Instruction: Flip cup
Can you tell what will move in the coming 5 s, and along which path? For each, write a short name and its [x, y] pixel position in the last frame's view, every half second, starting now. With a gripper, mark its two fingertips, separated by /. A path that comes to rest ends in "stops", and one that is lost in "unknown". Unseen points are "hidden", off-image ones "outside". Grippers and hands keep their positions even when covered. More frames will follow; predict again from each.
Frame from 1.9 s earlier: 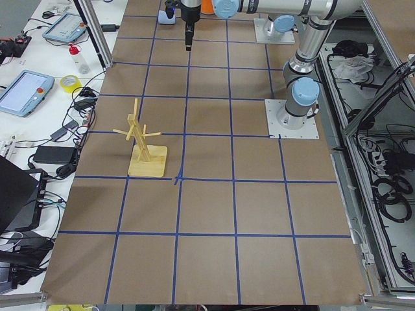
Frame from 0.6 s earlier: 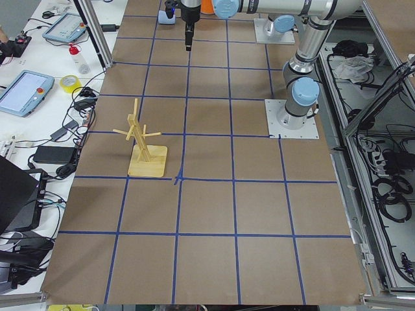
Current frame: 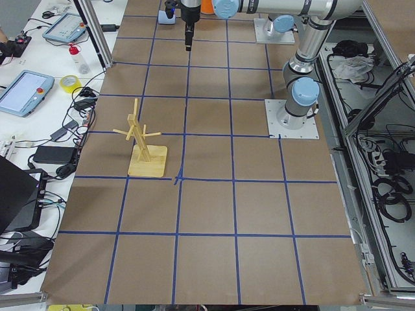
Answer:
light blue cup: [167, 18] [167, 18] [167, 18] [167, 18] [167, 18] [167, 18] [167, 18] [165, 15] [163, 16] [162, 27] [162, 44]
robot's right gripper: outside outside [168, 10]/[171, 2] [164, 15]/[168, 7] [163, 18]/[167, 10] [163, 21]/[166, 13] [164, 24]/[168, 16] [164, 25]/[167, 19] [160, 21]/[162, 15] [164, 35]/[159, 27] [169, 52]/[160, 44]

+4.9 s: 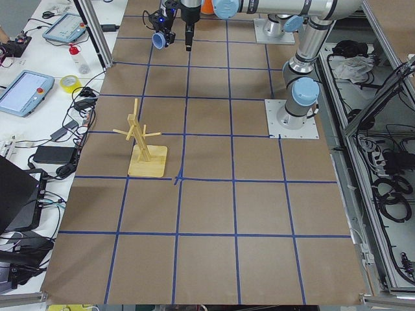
light blue cup: [161, 40] [164, 54] [168, 66] [174, 71] [178, 74] stops
robot's right gripper: [167, 46]/[159, 38] [174, 62]/[163, 54] [174, 71]/[162, 66] [182, 77]/[169, 74] [185, 78]/[172, 76] [187, 74]/[172, 71] [187, 54]/[172, 50] [179, 29]/[169, 21] [182, 6]/outside [185, 2]/outside outside

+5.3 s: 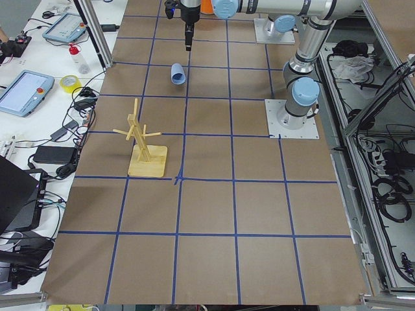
light blue cup: [178, 74] [178, 74] [178, 74] [178, 74] hidden hidden hidden hidden hidden hidden [154, 102]
robot's left gripper: [188, 51]/[189, 38] [186, 54]/[187, 40] [183, 62]/[184, 47] [180, 72]/[181, 56] [178, 75]/[177, 59] [179, 77]/[177, 62] [178, 71]/[176, 60] [176, 63]/[176, 62] [166, 67]/[166, 66] [155, 88]/[156, 87] [158, 97]/[158, 96]

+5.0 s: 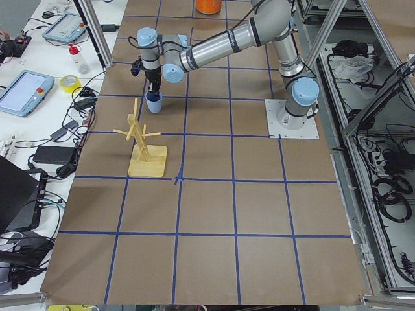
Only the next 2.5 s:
robot's left gripper: [158, 97]/[158, 96] [158, 103]/[161, 96] [157, 78]/[164, 68] [178, 54]/[184, 43] [198, 55]/[201, 43] [194, 49]/[195, 36]

